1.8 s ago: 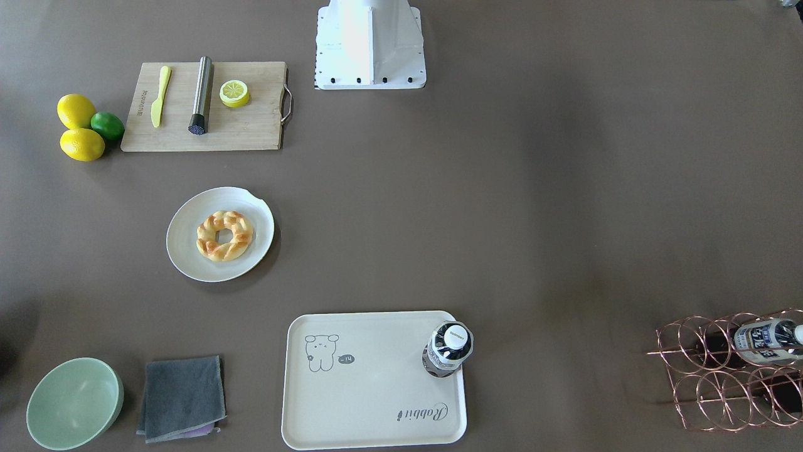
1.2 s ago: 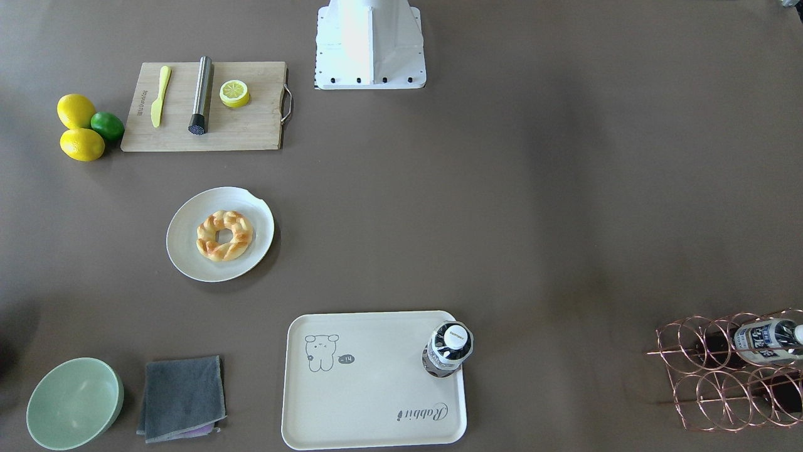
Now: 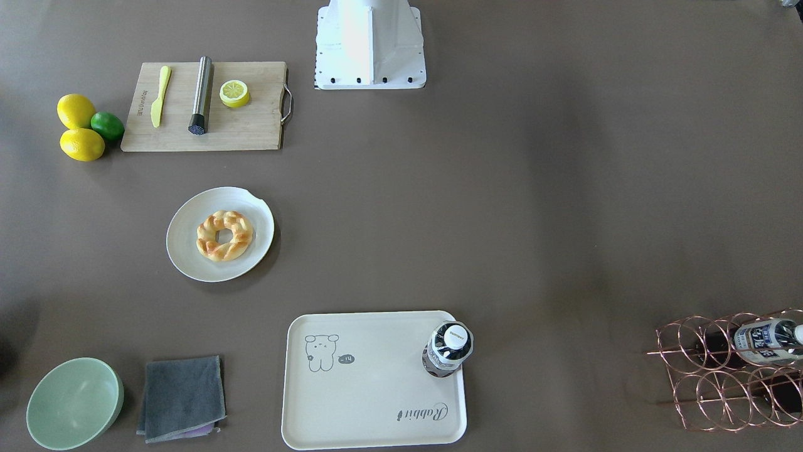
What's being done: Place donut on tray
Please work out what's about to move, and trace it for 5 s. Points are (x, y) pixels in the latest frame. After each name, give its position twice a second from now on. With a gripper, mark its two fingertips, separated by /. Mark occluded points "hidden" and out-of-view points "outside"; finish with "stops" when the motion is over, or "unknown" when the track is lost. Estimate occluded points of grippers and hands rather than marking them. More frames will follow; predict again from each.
golden twisted donut: (225, 236) (225, 236) (225, 236) (225, 236) (225, 236) (225, 236) (225, 236) (225, 236) (225, 236) (225, 236) (241, 230)
black robot gripper: outside outside outside outside outside (51, 217)/(46, 226) (110, 220)/(106, 228) (169, 222)/(165, 231) (184, 222)/(180, 229) (194, 221)/(190, 228) (201, 219)/(197, 226)

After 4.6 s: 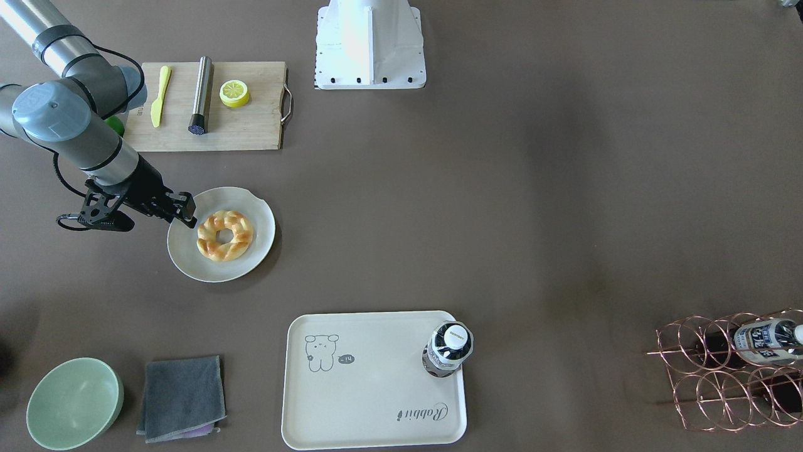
white round plate: (221, 235) (237, 233) (255, 241) (277, 304) (300, 363) (325, 374) (349, 384) stops
golden twisted donut: (225, 236) (245, 229) (266, 232) (289, 293) (311, 351) (336, 362) (360, 372) stops
black robot gripper: (196, 221)/(192, 227) (202, 219)/(198, 226) (211, 226)/(207, 233) (234, 279)/(229, 287) (258, 330)/(251, 338) (286, 338)/(279, 347) (314, 347)/(308, 356) (292, 319)/(285, 328) (267, 290)/(261, 299) (237, 259)/(231, 268) (130, 211)/(125, 220)

